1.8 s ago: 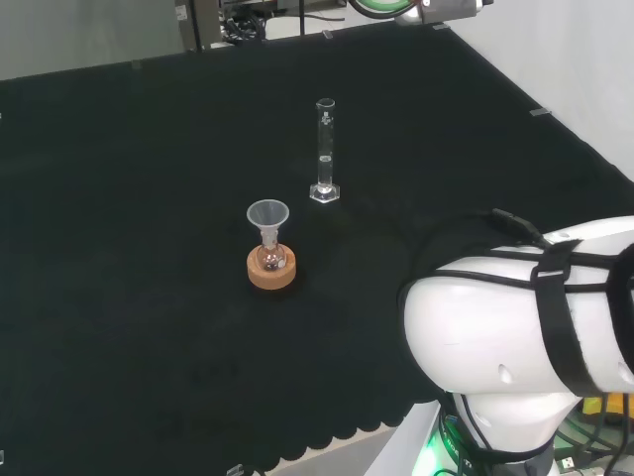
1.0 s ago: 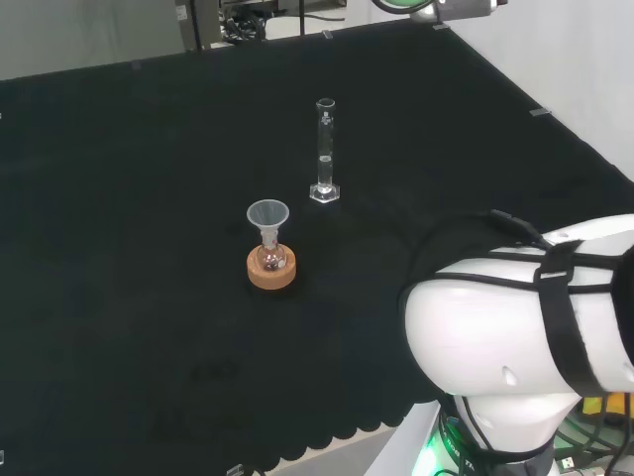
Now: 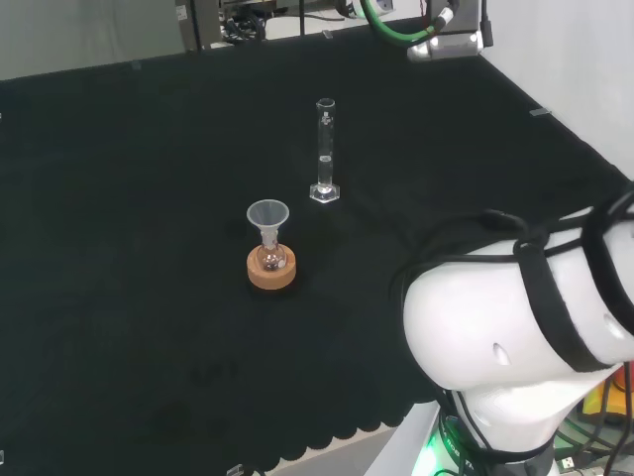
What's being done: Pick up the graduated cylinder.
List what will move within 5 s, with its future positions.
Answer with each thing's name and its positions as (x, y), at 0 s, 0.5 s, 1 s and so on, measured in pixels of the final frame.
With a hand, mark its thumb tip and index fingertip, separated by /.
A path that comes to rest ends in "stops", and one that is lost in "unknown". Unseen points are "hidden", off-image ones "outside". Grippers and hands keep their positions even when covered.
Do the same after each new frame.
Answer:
white and black robot hand: outside (338, 32)/(353, 0) (336, 59)/(350, 22) (338, 90)/(354, 51) (354, 52)/(368, 10) (360, 71)/(376, 27) (348, 129)/(359, 87) (339, 145)/(348, 102) (331, 150)/(339, 104) (325, 151)/(332, 106) (320, 153)/(326, 108)

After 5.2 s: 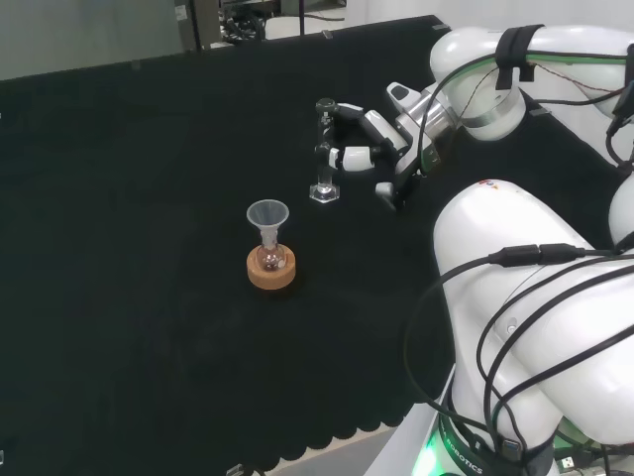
white and black robot hand: (318, 152)/(323, 107) (313, 156)/(312, 114) (315, 159)/(312, 120) (315, 160)/(313, 122) (316, 156)/(313, 121) (315, 152)/(312, 121) (316, 152)/(311, 123) stops

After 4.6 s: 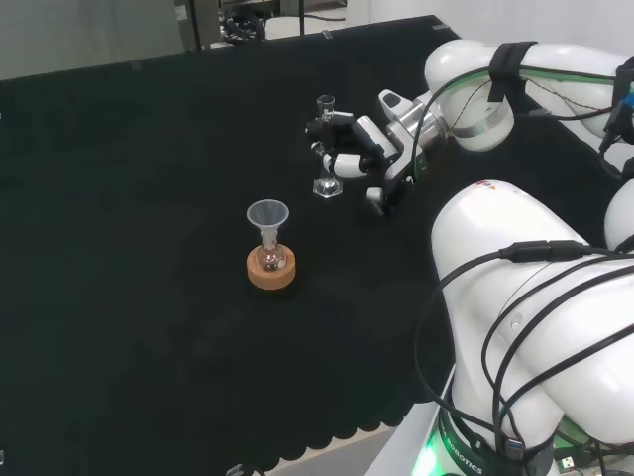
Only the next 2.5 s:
clear glass graduated cylinder: (327, 147) (330, 142) (333, 137) (336, 132) (343, 126) (348, 123)
white and black robot hand: (316, 147)/(309, 130) (319, 143)/(311, 127) (323, 139)/(312, 124) (326, 136)/(314, 121) (333, 132)/(320, 117) (337, 130)/(324, 115)

